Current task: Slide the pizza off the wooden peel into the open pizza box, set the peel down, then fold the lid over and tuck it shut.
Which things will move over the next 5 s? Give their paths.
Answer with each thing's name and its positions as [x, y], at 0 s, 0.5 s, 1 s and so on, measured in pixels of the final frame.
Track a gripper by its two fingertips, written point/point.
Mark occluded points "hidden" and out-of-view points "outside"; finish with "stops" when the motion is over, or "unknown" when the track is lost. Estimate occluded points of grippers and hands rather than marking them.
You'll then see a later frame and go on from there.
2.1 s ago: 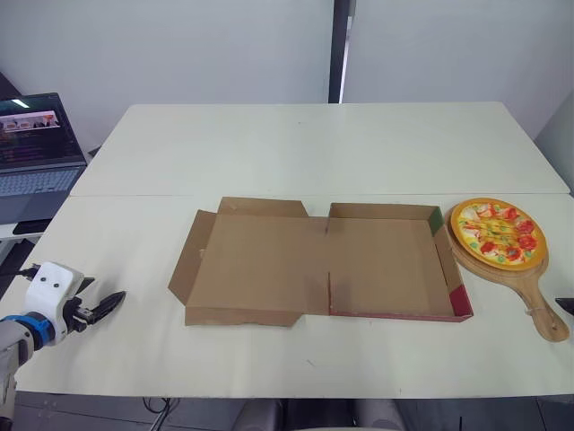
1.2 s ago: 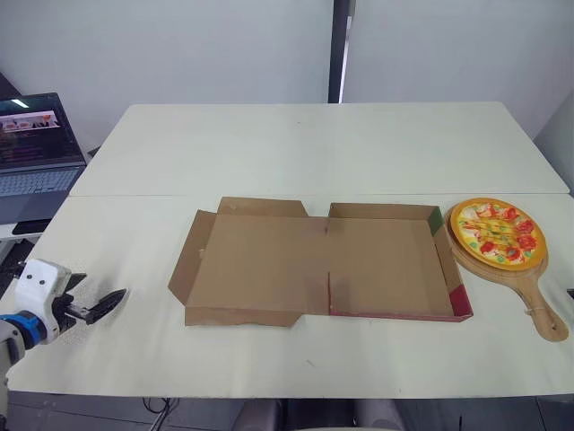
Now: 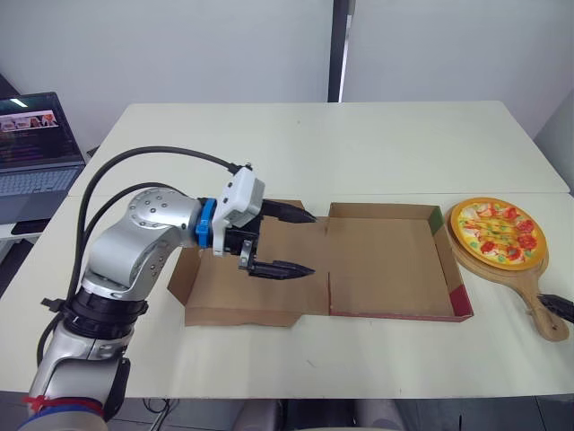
toy pizza: [499, 233] [499, 233] [499, 233] [507, 223] [517, 200] [469, 200] [430, 232] [386, 265] stops
wooden pizza peel: [504, 258] [504, 258] [504, 258] [510, 248] [520, 225] [483, 218] [472, 226] [500, 208] [540, 198] [541, 233] [530, 248]
left gripper: [317, 220]/[316, 271] [356, 228]/[347, 287] [366, 220]/[358, 281] [354, 204]/[351, 261] [333, 205]/[332, 258] [313, 202]/[313, 254] [309, 206]/[309, 258] [311, 209]/[310, 261] [317, 211]/[316, 264] [331, 211]/[332, 265] [310, 212]/[320, 260]
right gripper: [572, 286]/[537, 295] [549, 292]/[515, 302] [536, 284]/[512, 290] [538, 285]/[525, 289] [555, 266]/[542, 271] [542, 247]/[527, 262] [541, 243]/[530, 261] [561, 229]/[552, 247] outside [558, 288]/[547, 293] [565, 266]/[544, 275]

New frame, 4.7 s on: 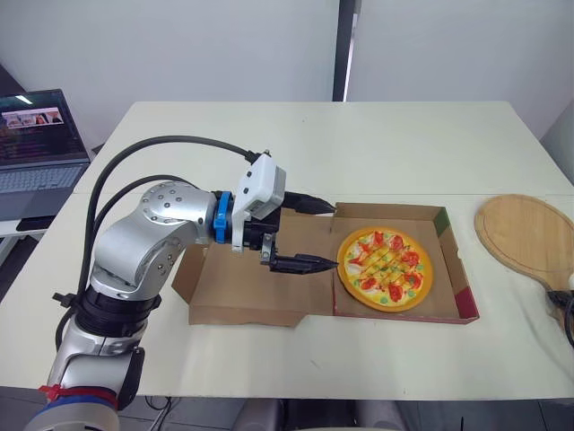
cardboard pizza box: [321, 263] [321, 263] [321, 263] [321, 263] [321, 263] [323, 262] [318, 259] [312, 256] stops
left gripper: [336, 210]/[339, 264] [293, 213]/[308, 258] [222, 255]/[251, 276] [215, 331]/[212, 341] [228, 298]/[227, 312] [236, 299]/[235, 307] [231, 298]/[231, 304] [225, 294]/[225, 300] [221, 284]/[221, 289] [206, 283]/[207, 288] [208, 280]/[209, 286]
right gripper: [558, 288]/[547, 293] [569, 250]/[541, 263] [511, 198]/[481, 237] [414, 202]/[409, 251] [401, 201]/[398, 251] [397, 200]/[394, 249] [394, 200]/[392, 249] [393, 199]/[391, 248] [394, 198]/[391, 245] [382, 200]/[380, 251] [379, 200]/[378, 251]

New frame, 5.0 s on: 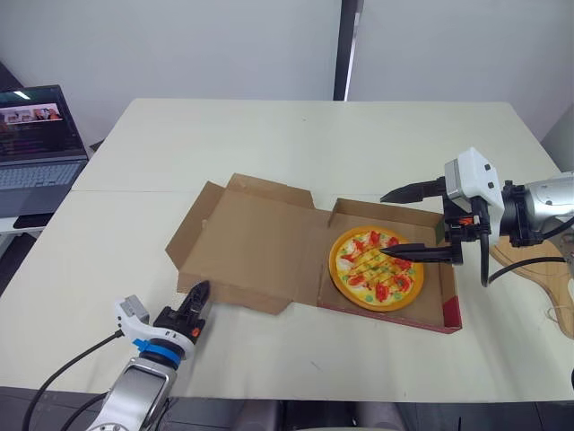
toy pizza: [376, 268] [377, 266] [368, 261] [354, 264] [333, 261] [321, 257] [318, 255] [317, 253] [323, 251] [335, 248] [338, 251]
cardboard pizza box: [311, 254] [311, 242] [310, 226] [324, 222] [328, 219] [327, 217] [327, 214] [326, 211] [335, 202] [350, 197] [353, 205]
left gripper: [208, 280]/[209, 286] [211, 253]/[212, 259] [218, 227]/[218, 233] [238, 193]/[238, 198] [255, 166]/[254, 170] [262, 152]/[260, 156] [262, 147]/[260, 151] [263, 144]/[261, 147] [274, 135]/[273, 139] [292, 131]/[291, 135] [293, 144]/[291, 148]
right gripper: [379, 200]/[378, 251] [404, 177]/[395, 215] [441, 218]/[439, 235] [432, 236]/[432, 244] [414, 262]/[415, 266] [402, 262]/[403, 266] [396, 217]/[397, 222] [389, 155]/[391, 160] [401, 142]/[403, 146] [417, 137]/[419, 142] [420, 148]/[421, 153]

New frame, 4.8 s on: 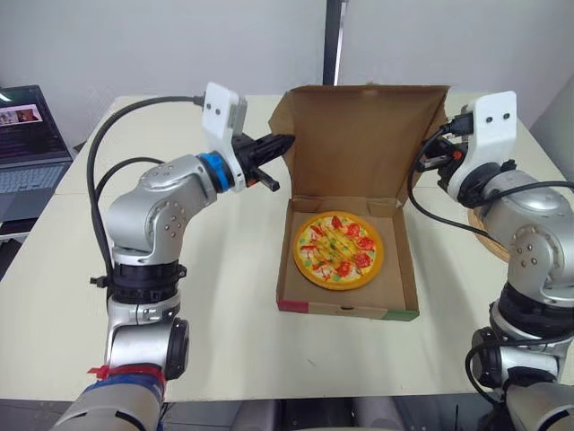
toy pizza: [338, 251] [337, 252] [336, 254] [335, 255] [337, 256] [343, 258] stops
cardboard pizza box: [353, 199] [351, 213] [350, 226] [349, 241] [353, 258] [361, 261] stops
left gripper: [295, 136]/[293, 141] [291, 155]/[289, 159] [286, 173]/[284, 178] [284, 192]/[282, 197] [291, 212]/[291, 217] [300, 219]/[300, 224] [302, 220]/[302, 226] [286, 227]/[295, 241] [284, 211]/[291, 224] [303, 195]/[302, 198] [334, 238]/[332, 242]
right gripper: [422, 140]/[422, 145] [417, 159]/[418, 164] [413, 177]/[414, 182] [411, 200]/[413, 204] [416, 231]/[417, 236] [427, 228]/[424, 235] [489, 180]/[478, 188] [424, 175]/[424, 179] [410, 194]/[410, 198] [406, 212]/[406, 215] [414, 224]/[415, 227]

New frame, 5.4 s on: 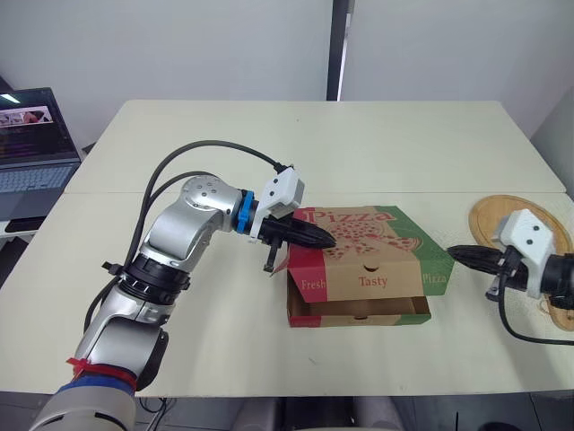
left gripper: [336, 242]/[335, 245] [340, 248]/[338, 251] [344, 254]/[342, 257] [346, 254]/[344, 258] [342, 256]/[340, 260] [342, 271]/[340, 275] [347, 268]/[345, 272] [348, 274]/[346, 278] [350, 281]/[347, 285] [350, 279]/[348, 283] [354, 279]/[352, 283]
right gripper: [447, 249]/[448, 252] [459, 248]/[455, 257] [471, 247]/[462, 262] [465, 212]/[446, 259] [428, 247]/[420, 299] [414, 251]/[405, 302] [409, 262]/[403, 314] [404, 262]/[398, 313] [406, 264]/[397, 314] [424, 263]/[413, 316] [400, 259]/[392, 310]

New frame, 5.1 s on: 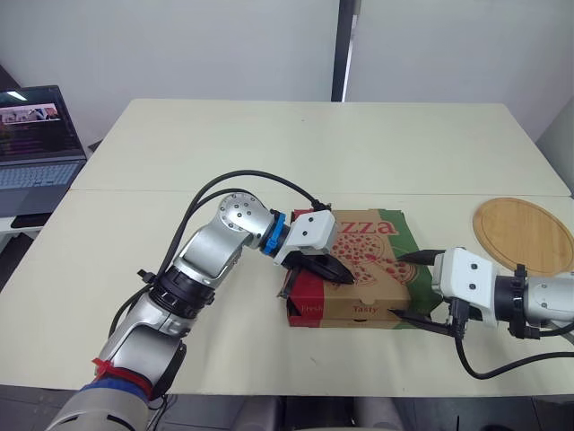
left gripper: [355, 279]/[353, 283] [355, 285]/[353, 289] [352, 293]/[350, 296] [351, 292]/[349, 296] [322, 274]/[320, 277] [282, 265]/[280, 269] [288, 282]/[287, 286] [285, 279]/[283, 282] [309, 273]/[308, 277] [291, 224]/[291, 227] [291, 236]/[290, 240]
right gripper: [396, 259]/[387, 309] [393, 257]/[383, 306] [395, 259]/[383, 307] [389, 266]/[379, 298] [368, 278]/[366, 284] [363, 279]/[362, 283] [363, 281]/[362, 284] [361, 285]/[361, 288] [361, 288]/[361, 292] [402, 242]/[402, 246] [426, 275]/[426, 278]

